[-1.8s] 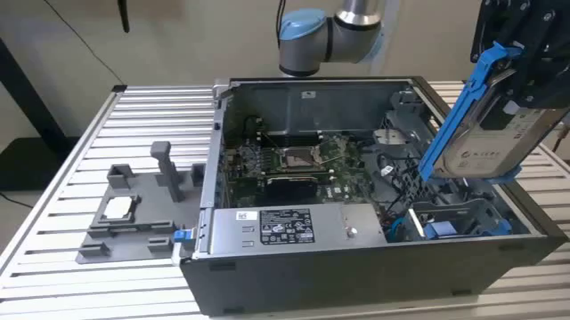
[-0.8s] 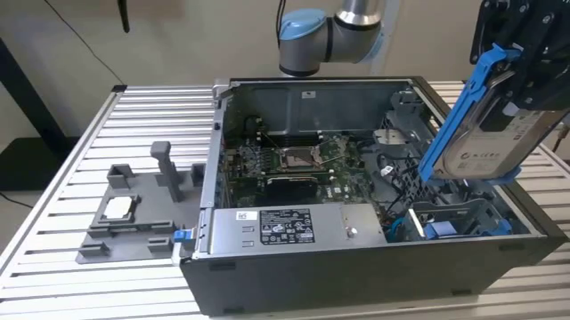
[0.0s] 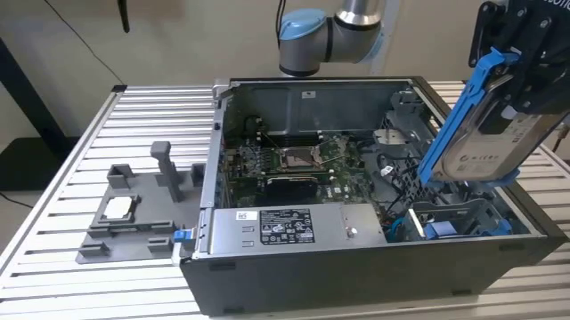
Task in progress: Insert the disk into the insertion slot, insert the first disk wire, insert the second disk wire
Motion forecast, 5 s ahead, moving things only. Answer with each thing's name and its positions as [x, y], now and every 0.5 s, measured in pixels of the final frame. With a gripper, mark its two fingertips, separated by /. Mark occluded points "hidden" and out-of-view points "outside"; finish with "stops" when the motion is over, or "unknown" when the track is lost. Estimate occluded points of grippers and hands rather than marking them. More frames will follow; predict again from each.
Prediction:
hard disk in blue caddy: [499, 124] [498, 124] [497, 126] [494, 130] [490, 136] [485, 134] [480, 133] [479, 133] [478, 134] stops
gripper: [475, 119]/[488, 133] [474, 120]/[487, 134] [474, 121]/[487, 136] [472, 125]/[484, 139] [469, 130]/[482, 145] [465, 129]/[476, 144] [462, 126]/[472, 141] [461, 127]/[472, 142] [461, 128]/[471, 143] stops

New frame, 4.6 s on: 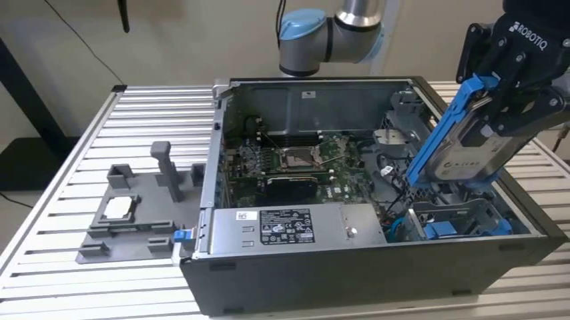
hard disk in blue caddy: [476, 136] [475, 138] [474, 139] [474, 142] [477, 146] [480, 150] [483, 154] [482, 156] [482, 159] [482, 162] [480, 166]
gripper: [460, 130]/[470, 145] [459, 132]/[468, 147] [457, 133]/[467, 148] [456, 137]/[465, 152] [460, 141]/[470, 156] [466, 146]/[476, 162] [467, 147]/[477, 162] [467, 147]/[477, 162] [467, 150]/[477, 165] [466, 156]/[476, 171] [465, 161]/[476, 176]

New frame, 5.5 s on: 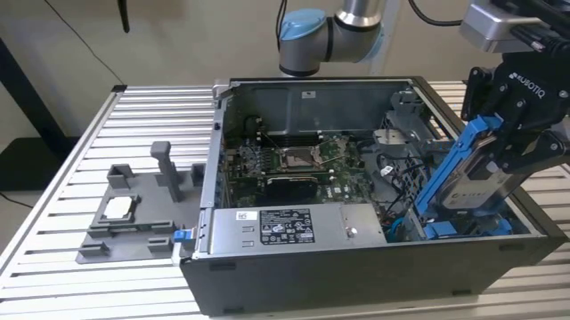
hard disk in blue caddy: [479, 171] [479, 171] [479, 171] [479, 171] [478, 172] [477, 173] [476, 175] [474, 178] [470, 183] [467, 188] [466, 190]
gripper: [465, 163]/[476, 178] [464, 166]/[474, 181] [462, 168]/[472, 183] [463, 166]/[473, 181] [464, 165]/[475, 180] [464, 166]/[474, 181] [462, 168]/[472, 183] [460, 170]/[471, 184] [457, 174]/[467, 189] [454, 179]/[464, 194] [453, 181]/[463, 196]

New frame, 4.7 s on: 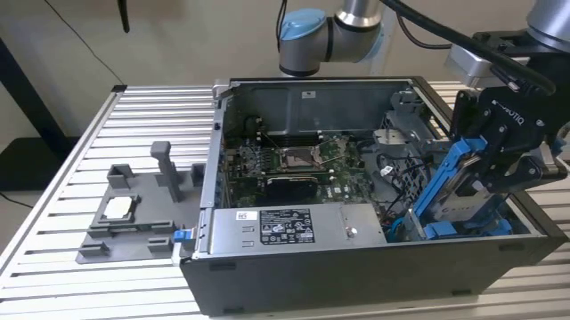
hard disk in blue caddy: [466, 189] [466, 190] [462, 197] [452, 215] [443, 232] stops
gripper: [453, 180]/[463, 195] [453, 181]/[463, 196] [453, 181]/[463, 196] [452, 180]/[463, 197] [451, 176]/[466, 200] [454, 171]/[470, 195] [460, 160]/[477, 185] [464, 154]/[482, 178] [465, 149]/[481, 174] [470, 148]/[488, 172] [475, 147]/[492, 171]

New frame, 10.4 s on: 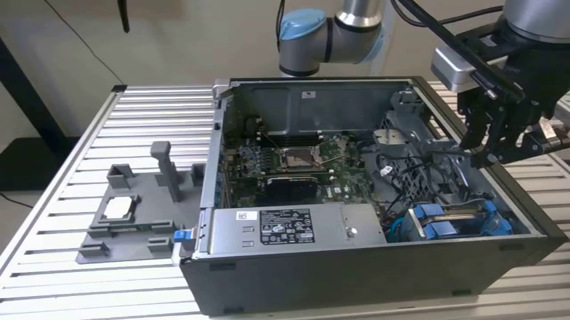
gripper: [467, 146]/[483, 168] [469, 149]/[482, 166] [471, 152]/[480, 164] [475, 155]/[479, 161] [475, 155]/[479, 161] [475, 155]/[479, 161] [475, 156]/[479, 161] [476, 158]/[481, 164] [478, 163]/[483, 169] [481, 168]/[486, 174] [483, 173]/[488, 179]

